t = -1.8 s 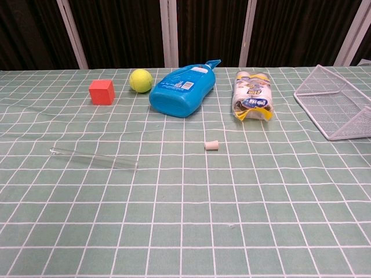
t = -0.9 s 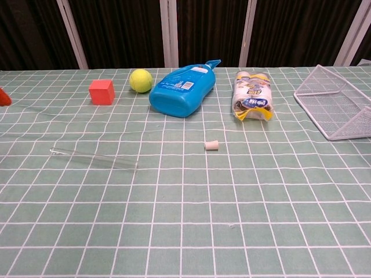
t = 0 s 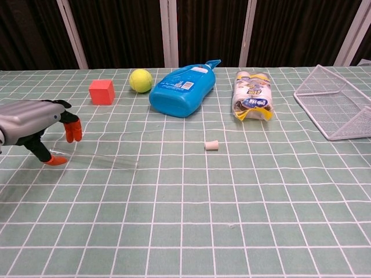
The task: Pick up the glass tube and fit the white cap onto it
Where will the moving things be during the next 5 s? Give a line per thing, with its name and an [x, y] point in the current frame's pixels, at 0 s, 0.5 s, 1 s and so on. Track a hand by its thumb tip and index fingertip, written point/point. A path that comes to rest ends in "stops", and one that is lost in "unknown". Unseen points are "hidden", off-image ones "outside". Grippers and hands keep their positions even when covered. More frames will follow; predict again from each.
clear glass test tube: [93, 159] [93, 159] [93, 159] [94, 159] [99, 150] [105, 122] [86, 75] [61, 45] [46, 34] [45, 34] [49, 38]
left robot hand: [67, 160]/[70, 142] [77, 164]/[79, 147] [84, 166]/[85, 152] [86, 165]/[84, 154] [91, 155]/[86, 146] [97, 128]/[94, 121] [77, 84]/[73, 77] [52, 54]/[48, 48] [38, 43]/[34, 38] [37, 42]/[32, 38] [41, 46]/[35, 41]
right robot hand: outside outside outside outside outside outside [311, 132]/[288, 92] [266, 140]/[250, 112] [229, 146]/[219, 126] [221, 149]/[213, 131] [216, 151]/[209, 134]

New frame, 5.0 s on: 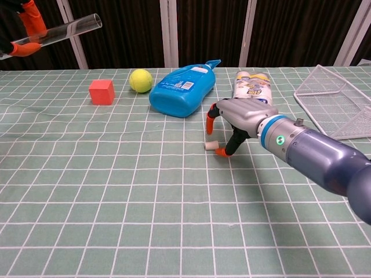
clear glass test tube: [49, 38] [48, 38] [48, 39] [47, 39] [59, 44] [91, 64] [122, 86] [134, 85] [141, 89] [150, 92] [155, 90]
small white cap: [212, 145] [212, 145] [212, 145] [212, 144] [218, 130] [237, 90] [248, 43] [227, 45] [216, 52] [212, 54] [208, 58]
left robot hand: [41, 46]/[35, 41] [40, 46]/[34, 42] [39, 47]/[34, 42] [39, 47]/[33, 42] [52, 52]/[46, 48] [84, 74]/[80, 70] [115, 97]/[110, 94] [127, 95]/[121, 93] [135, 100]/[129, 98] [144, 103]/[137, 101] [148, 101]/[141, 100]
right robot hand: [216, 151]/[209, 134] [213, 151]/[209, 138] [214, 150]/[211, 140] [216, 148]/[214, 139] [222, 135]/[220, 125] [241, 95]/[239, 85] [254, 49]/[251, 36] [233, 51]/[229, 38] [223, 57]/[218, 45] [219, 60]/[214, 47] [215, 64]/[210, 52]

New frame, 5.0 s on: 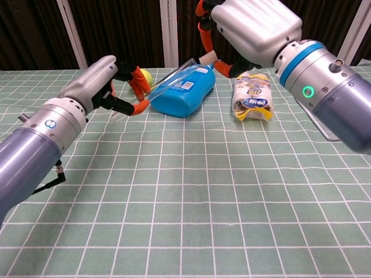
clear glass test tube: [155, 90] [156, 89] [155, 91] [154, 93] [155, 95] [156, 95] [158, 95] [159, 94] [151, 96] [135, 121] [123, 142]
small white cap: [208, 58] [205, 59] [204, 62] [203, 66] [203, 69] [203, 70] [203, 70] [204, 69] [200, 75] [184, 124] [170, 156]
left robot hand: [148, 101]/[141, 100] [150, 101]/[142, 100] [149, 102]/[141, 101] [147, 103]/[141, 103] [149, 105]/[142, 104] [150, 105]/[143, 105] [153, 104]/[145, 104] [155, 103]/[147, 102] [148, 103]/[140, 103] [131, 126]/[125, 122] [115, 143]/[115, 131]
right robot hand: [215, 64]/[210, 52] [212, 64]/[207, 52] [211, 67]/[206, 55] [210, 71]/[205, 59] [210, 73]/[206, 61] [210, 75]/[205, 63] [210, 75]/[205, 63] [211, 73]/[203, 60] [224, 70]/[203, 37] [236, 64]/[210, 20] [240, 62]/[215, 16]

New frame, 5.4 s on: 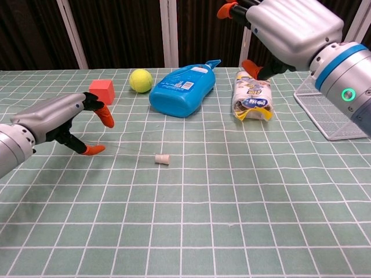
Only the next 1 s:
left robot hand: [105, 147]/[111, 127] [76, 127]/[80, 92] outside
right robot hand: [243, 62]/[219, 16] [269, 65]/[249, 16] outside

